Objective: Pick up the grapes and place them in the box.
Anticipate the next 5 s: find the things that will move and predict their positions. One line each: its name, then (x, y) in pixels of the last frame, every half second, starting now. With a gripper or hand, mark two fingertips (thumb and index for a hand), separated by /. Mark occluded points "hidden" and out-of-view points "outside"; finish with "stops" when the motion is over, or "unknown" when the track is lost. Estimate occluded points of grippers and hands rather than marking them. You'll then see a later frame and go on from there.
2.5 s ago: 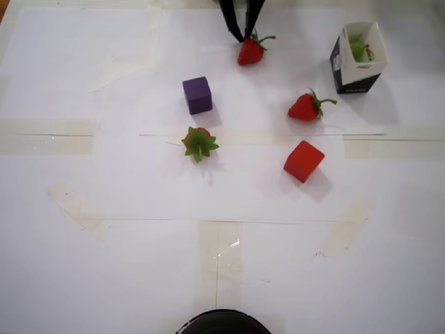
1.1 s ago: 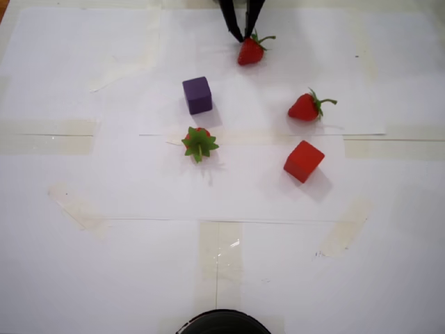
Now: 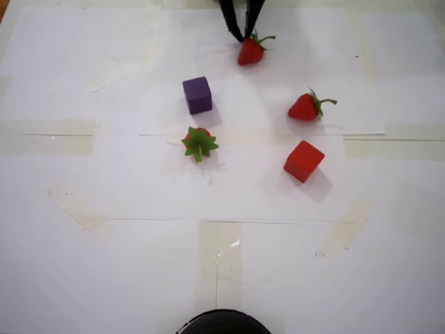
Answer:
hand on the right: outside outside outside outside outside (386, 15)/(403, 31) (305, 56)/(307, 65) (252, 73)/(245, 77) (246, 73)/(239, 74) outside outside

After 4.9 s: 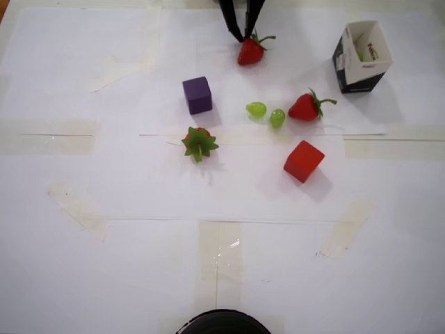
green grape: (257, 109) (256, 110) (255, 112) (255, 113) (255, 113) (255, 113) (255, 113) (255, 113) (256, 112) (286, 70) (325, 17)
black robot gripper: (241, 41)/(247, 38) (238, 29)/(242, 29) (234, 17)/(238, 19) (236, 33)/(239, 33) (243, 68)/(245, 61) (248, 96)/(251, 80) (250, 115)/(254, 93) (250, 126)/(254, 100) (251, 121)/(256, 105) (281, 76)/(287, 65) (319, 23)/(325, 13)

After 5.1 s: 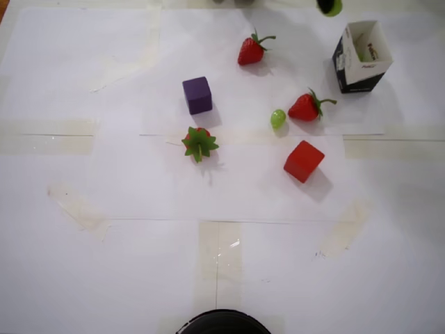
green grape: (332, 7) (379, 4) (382, 28) (366, 54) stops
green grape: (278, 119) (278, 119) (278, 119) (278, 119) (278, 119) (278, 119) (278, 119) (278, 119) (280, 120) (264, 116) (289, 55)
black robot gripper: (326, 13)/(333, 3) (372, 9)/(382, 2) (378, 29)/(393, 9) (343, 53)/(369, 30) (277, 77)/(319, 62) (260, 100)/(301, 90) (254, 122)/(291, 115) (261, 127)/(291, 120) (271, 125)/(289, 121) (258, 118)/(272, 117) (283, 58)/(296, 53)

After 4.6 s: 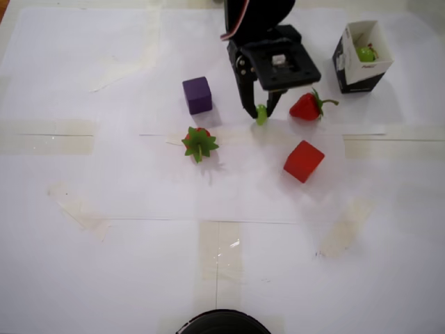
green grape: (261, 115) (296, 40) (359, 5) (385, 18) (378, 33) (371, 39) (364, 45) (362, 47) stops
black robot gripper: (254, 117)/(268, 115) (290, 43)/(303, 37) (352, 9)/(364, 2) (379, 24)/(390, 15) (361, 37)/(376, 26) (337, 40)/(357, 28) (313, 42)/(337, 31) (270, 46)/(281, 46) (236, 50)/(241, 53) (231, 47)/(236, 50) (235, 43)/(240, 46)

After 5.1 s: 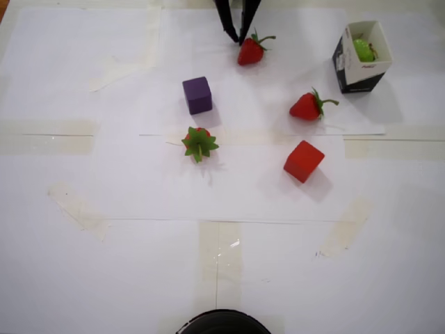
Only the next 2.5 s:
strawberry with wide green leaves: (199, 143) (199, 143) (187, 138) (138, 117) (138, 112) (138, 112)
hand on the left: outside outside (163, 23)/(159, 34) (151, 113)/(143, 129) outside outside
hand on the right: outside outside outside outside (272, 92)/(267, 109) (160, 136)/(165, 157)

